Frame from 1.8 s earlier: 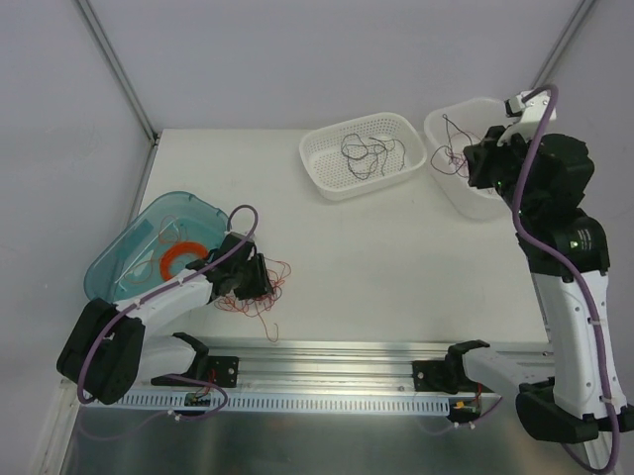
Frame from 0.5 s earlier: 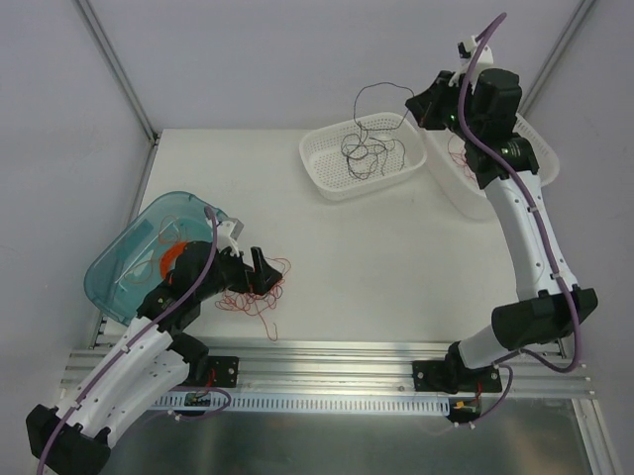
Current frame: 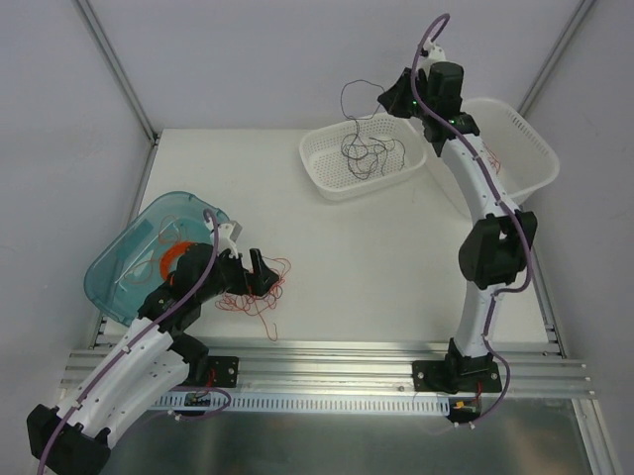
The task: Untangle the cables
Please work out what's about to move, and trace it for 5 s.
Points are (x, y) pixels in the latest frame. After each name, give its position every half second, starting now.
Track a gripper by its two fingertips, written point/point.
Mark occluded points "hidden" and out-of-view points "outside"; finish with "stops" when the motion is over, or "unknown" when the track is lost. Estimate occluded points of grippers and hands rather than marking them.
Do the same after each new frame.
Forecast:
dark brown cable: (358, 119) (346, 147) stops
dark purple cable: (262, 291) (262, 291) (265, 290) (297, 282) (321, 278) (321, 278) (321, 278) (321, 274) (321, 264) (330, 254) (392, 237)
thin red cable: (260, 299) (260, 299) (263, 298) (291, 291) (317, 287) (318, 286) (318, 287) (318, 283) (317, 276) (316, 270) (306, 280)
thin red cable: (252, 295) (252, 295) (255, 294) (286, 284) (312, 280) (313, 280) (312, 281) (311, 279) (310, 274) (307, 270) (296, 276)
thin orange cable: (257, 292) (257, 292) (261, 291) (293, 282) (318, 278) (318, 280) (318, 281) (318, 279) (317, 274) (315, 271) (306, 279)
short red-orange cable: (263, 291) (263, 291) (266, 290) (298, 281) (323, 276) (323, 278) (323, 279) (323, 277) (322, 273) (320, 271) (312, 279)
robot's left gripper: (248, 270)/(277, 275) (245, 273)/(276, 276) (245, 292)/(275, 291) (293, 280)/(316, 279) (294, 268)/(318, 274) (265, 290)/(286, 290) (265, 294)/(287, 293) (270, 289)/(292, 287) (279, 281)/(294, 279) (283, 274)/(284, 274) (259, 276)/(260, 276)
robot's right gripper: (381, 98)/(381, 98) (363, 139)/(385, 146) (365, 186)/(389, 188) (377, 228)/(403, 230) (356, 259)/(379, 254) (317, 272)/(326, 264) (310, 284)/(315, 278) (314, 286)/(314, 285) (315, 278)/(315, 278) (350, 216)/(350, 216) (445, 166)/(445, 166)

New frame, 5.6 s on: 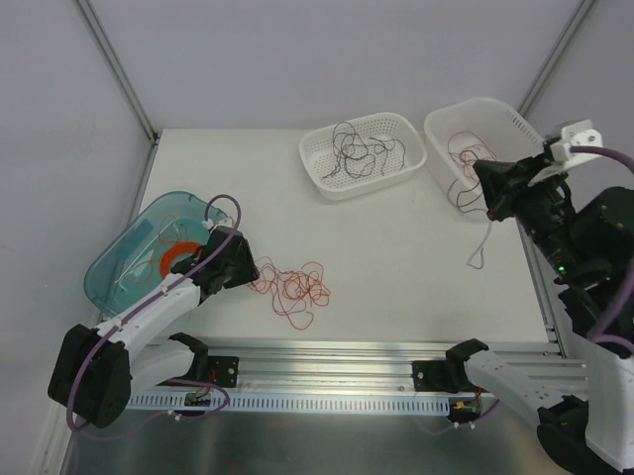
dark purple cable: (473, 215) (405, 198) (372, 141) (352, 126) (354, 142) (356, 158) stops
robot's left gripper: (244, 276)/(257, 272) (236, 265)/(267, 266) (236, 272)/(267, 273) (237, 274)/(268, 274) (239, 279)/(270, 277) (245, 271)/(276, 270) (264, 276)/(294, 281) (272, 279)/(299, 281) (239, 267)/(265, 261) (237, 276)/(263, 270) (238, 281)/(264, 274)
robot's right gripper: (477, 160)/(477, 160) (406, 156)/(406, 156) (372, 81)/(372, 81) (358, 88)/(358, 88) (360, 147)/(383, 149) (356, 195)/(383, 191) (367, 270)/(393, 260) (384, 302)/(407, 288) (348, 289)/(369, 274) (304, 272)/(322, 256) (292, 280)/(301, 270)

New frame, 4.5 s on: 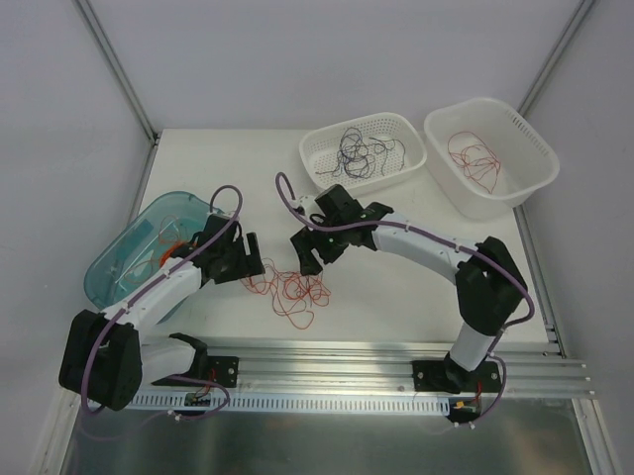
thin red cable: (293, 292) (293, 292) (298, 286) (310, 255) (353, 213) (357, 208) (345, 238) (337, 261) (337, 261) (337, 261) (334, 268)
thin red cable: (281, 284) (281, 284) (287, 277) (287, 271) (287, 268) (287, 271) stops
thin orange cable: (294, 290) (294, 290) (299, 284) (297, 281) (291, 275) (292, 277) stops
short red-orange cable: (301, 289) (301, 289) (303, 285) (301, 283) (294, 278) stops
robot's left gripper: (238, 276)/(263, 270) (238, 281)/(264, 274) (239, 284)/(265, 276) (245, 277)/(262, 271) (247, 276)/(264, 271) (248, 276)/(267, 270) (249, 269)/(273, 264) (253, 276)/(280, 273) (252, 281)/(280, 277) (253, 284)/(281, 279) (262, 280)/(288, 276)
robot's right gripper: (303, 273)/(320, 257) (292, 280)/(300, 271) (296, 269)/(296, 269) (330, 223)/(330, 223) (432, 157)/(432, 157) (451, 165)/(451, 165) (419, 256)/(441, 254) (351, 253)/(370, 238) (328, 248)/(344, 235) (317, 250)/(329, 238) (324, 250)/(324, 250)

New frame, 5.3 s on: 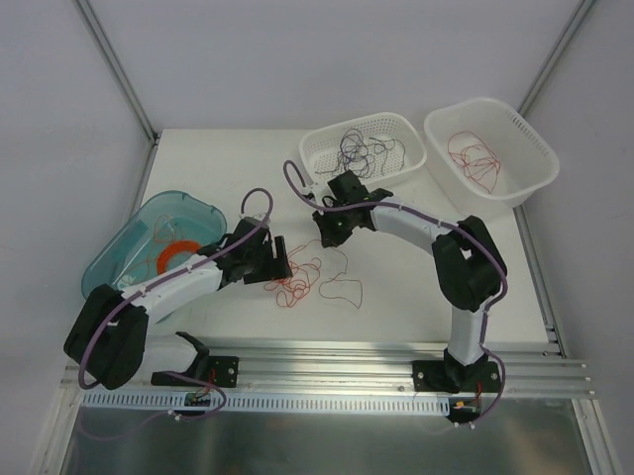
thin red cable: (333, 272) (333, 269) (375, 232) (432, 169) (476, 120) (484, 138) (484, 163) (484, 169) stops
thin red cable: (288, 277) (290, 274) (286, 270) (299, 274) (304, 283) (302, 283) (302, 283) (294, 280) stops
thin orange cable: (292, 281) (293, 278) (288, 276) (302, 280) (314, 287) (314, 287) (314, 287) (312, 286) (310, 285) (310, 283) (313, 280)
short red-orange cable: (295, 282) (295, 280) (290, 278) (304, 283) (317, 289) (317, 289) (317, 289) (316, 288) (315, 287) (316, 285) (320, 281)
robot's left gripper: (268, 277)/(291, 274) (279, 276)/(285, 275) (276, 276)/(277, 275) (290, 280)/(293, 280) (296, 286)/(316, 292) (285, 283)/(312, 291) (283, 281)/(311, 288) (288, 263)/(314, 270) (281, 256)/(296, 268) (288, 275)/(290, 277) (301, 271)/(302, 272)
robot's right gripper: (324, 245)/(324, 245) (331, 237)/(331, 237) (381, 202)/(381, 202) (464, 125)/(464, 125) (523, 68)/(523, 68) (536, 95)/(539, 95) (492, 130)/(524, 137) (391, 211)/(417, 212) (375, 250)/(400, 246) (355, 261)/(379, 255) (319, 265)/(339, 260)

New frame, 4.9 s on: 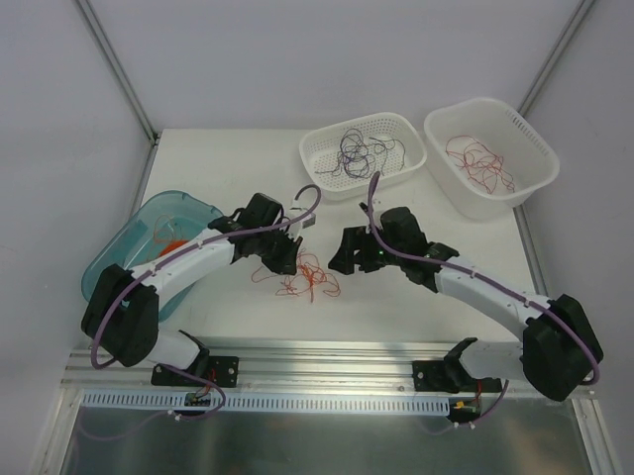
thin red cable: (287, 276) (295, 269) (269, 223) (243, 194) (216, 196) (189, 222) (243, 207) (303, 210) (322, 213) (330, 222) (369, 208)
thin orange cable: (310, 280) (326, 278) (359, 269) (392, 261) (409, 258) (399, 265) (392, 273) stops
short red-orange cable: (317, 282) (334, 279) (370, 273) (399, 269) (408, 271) (403, 275) (401, 278) (403, 271) stops
robot's left gripper: (296, 271)/(297, 272) (306, 268)/(307, 269) (285, 230)/(286, 230) (223, 187)/(224, 187) (204, 185)/(205, 185) (171, 215)/(172, 214) (230, 188)/(231, 187) (298, 196)/(299, 196) (320, 207)/(321, 207) (315, 203)/(319, 203) (274, 194)/(305, 201)
robot's right gripper: (329, 264)/(351, 260) (314, 270)/(324, 268) (354, 269)/(354, 269) (432, 260)/(432, 260) (416, 249)/(416, 249) (396, 260)/(396, 260) (382, 259)/(402, 256) (339, 234)/(360, 219) (313, 239)/(330, 225) (322, 236)/(322, 236) (366, 213)/(366, 213)

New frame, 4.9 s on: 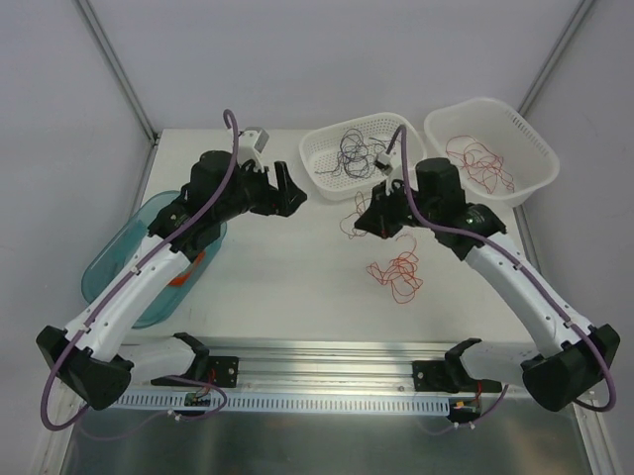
thin red cable: (355, 218) (460, 147) (477, 162) stops
thin orange cable: (392, 274) (392, 274) (392, 274) (392, 274) (392, 274) (392, 274) (390, 273) (364, 255) (281, 212) (235, 196) (238, 180)
short red-orange cable: (404, 268) (404, 268) (404, 268) (404, 268) (404, 268) (404, 268) (404, 267) (407, 264) (431, 256) (435, 255) (408, 259)
robot's left gripper: (279, 190)/(306, 195) (255, 248)/(287, 254) (259, 257)/(289, 263) (270, 261)/(300, 265) (307, 253)/(337, 258) (350, 266)/(375, 268) (367, 269)/(371, 269) (356, 257)/(357, 258) (237, 190)/(238, 190) (199, 170)/(200, 170) (203, 139)/(204, 139)
robot's right gripper: (356, 223)/(356, 223) (460, 143)/(460, 143) (486, 128)/(510, 140) (456, 161)/(486, 175) (403, 264)/(427, 272) (401, 278)/(422, 288) (397, 282)/(415, 291) (414, 290)/(414, 290) (460, 261)/(460, 261) (458, 252)/(458, 252) (434, 254)/(434, 254)

